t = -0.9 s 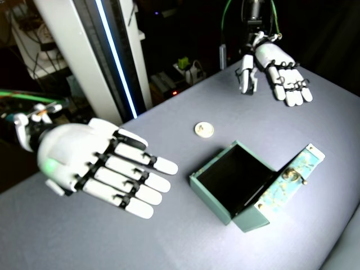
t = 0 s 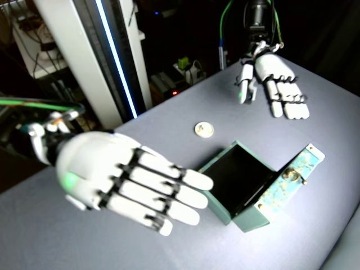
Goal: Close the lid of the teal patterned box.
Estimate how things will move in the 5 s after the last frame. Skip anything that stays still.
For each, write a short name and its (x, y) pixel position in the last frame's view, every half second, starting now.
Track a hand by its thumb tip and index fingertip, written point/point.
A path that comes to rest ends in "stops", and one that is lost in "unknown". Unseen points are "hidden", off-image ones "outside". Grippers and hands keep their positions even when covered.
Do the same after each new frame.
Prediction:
teal patterned box lid: (280, 188) (280, 188) (280, 188) (281, 188) (280, 188) (280, 188) (279, 188) (276, 185) (261, 177) (251, 174) (243, 173)
left white robot hand: (173, 168)/(211, 184) (227, 163)/(292, 201) (247, 160)/(312, 201) (245, 145)/(296, 176) (231, 135)/(272, 158) (238, 143)/(299, 173) (247, 155)/(309, 191) (249, 159)/(302, 197) (242, 148)/(278, 170) (217, 138)/(250, 162) (193, 127)/(225, 154)
right white robot hand: (241, 102)/(278, 116) (230, 119)/(263, 142) (227, 127)/(254, 153) (229, 129)/(253, 152) (230, 126)/(255, 150) (230, 126)/(257, 149) (232, 126)/(259, 150) (232, 128)/(258, 151) (232, 127)/(258, 149) (228, 121)/(253, 139) (229, 118)/(248, 130)

